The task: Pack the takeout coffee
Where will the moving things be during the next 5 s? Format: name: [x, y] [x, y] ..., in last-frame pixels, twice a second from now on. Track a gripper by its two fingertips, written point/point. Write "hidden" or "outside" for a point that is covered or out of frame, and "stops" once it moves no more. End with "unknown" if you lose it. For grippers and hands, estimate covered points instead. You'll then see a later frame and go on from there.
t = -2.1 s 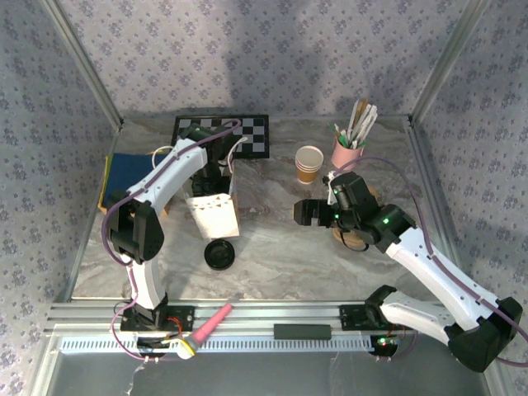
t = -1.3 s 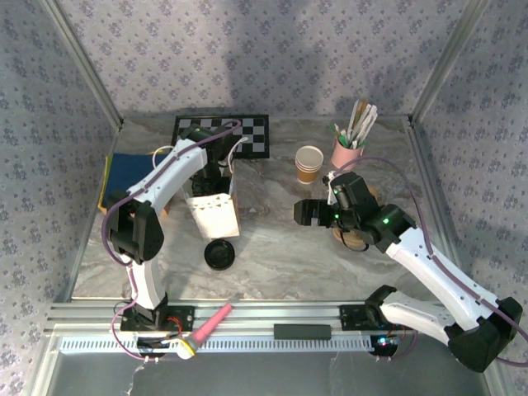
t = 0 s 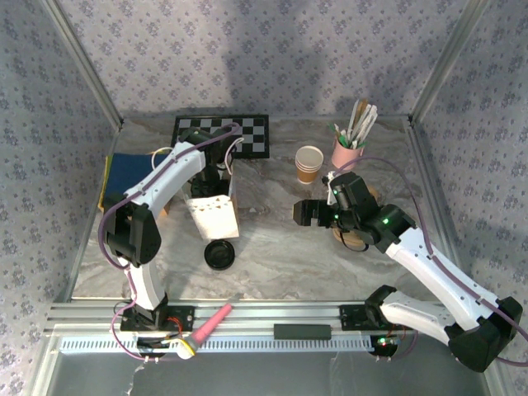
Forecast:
brown coffee cup with black lid: hidden hidden hidden hidden hidden hidden [212, 198] [210, 186] [208, 181] [205, 176] [202, 163]
robot's left gripper: [206, 210]/[224, 210] [206, 212]/[223, 212] [206, 212]/[223, 212] [205, 211]/[223, 211] [204, 209]/[222, 209] [204, 206]/[222, 206] [202, 196]/[220, 196] [200, 180]/[218, 179] [196, 175]/[215, 174] [193, 172]/[213, 170] [187, 171]/[207, 168]
robot's right gripper: [297, 211]/[326, 211] [297, 211]/[326, 211] [297, 211]/[325, 211] [296, 212]/[325, 211] [296, 212]/[325, 211] [296, 212]/[325, 212] [296, 212]/[324, 212] [295, 212]/[324, 212] [292, 212]/[321, 211] [290, 212]/[318, 212] [284, 211]/[312, 210]

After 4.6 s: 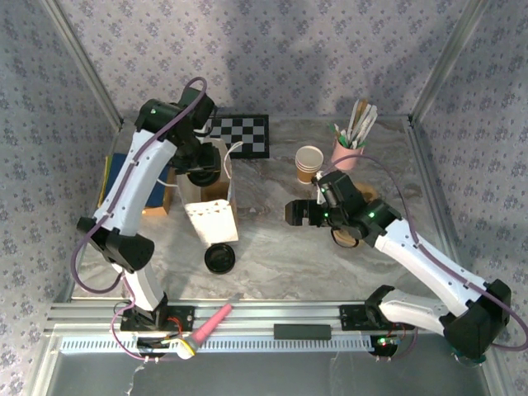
brown coffee cup with black lid: [205, 175] [201, 160] [200, 147] [206, 151] [202, 172] [221, 184] [252, 203] [270, 228] [278, 237] stops
robot's left gripper: [192, 171]/[212, 169] [187, 170]/[207, 167] [180, 143]/[201, 138] [192, 154]/[212, 151] [177, 175]/[198, 170] [200, 183]/[220, 182] [238, 203]/[258, 206] [261, 221]/[280, 226] [270, 231]/[287, 236] stops
robot's right gripper: [289, 212]/[318, 211] [284, 211]/[312, 210] [282, 213]/[310, 211] [284, 214]/[312, 211] [273, 222]/[302, 217] [274, 221]/[303, 216] [315, 215]/[346, 220] [336, 229]/[367, 237] [339, 232]/[369, 241] stops

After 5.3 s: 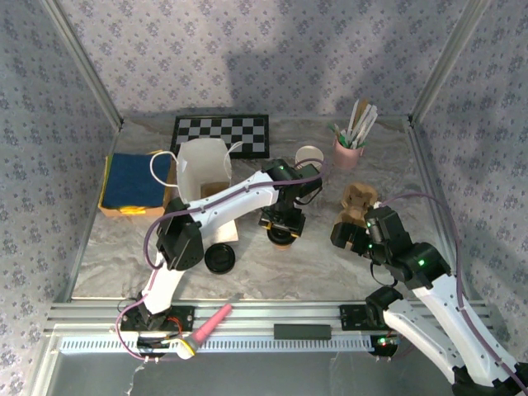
robot's right gripper: [337, 232]/[366, 242] [337, 232]/[366, 241] [336, 231]/[365, 241] [325, 232]/[351, 241] stops

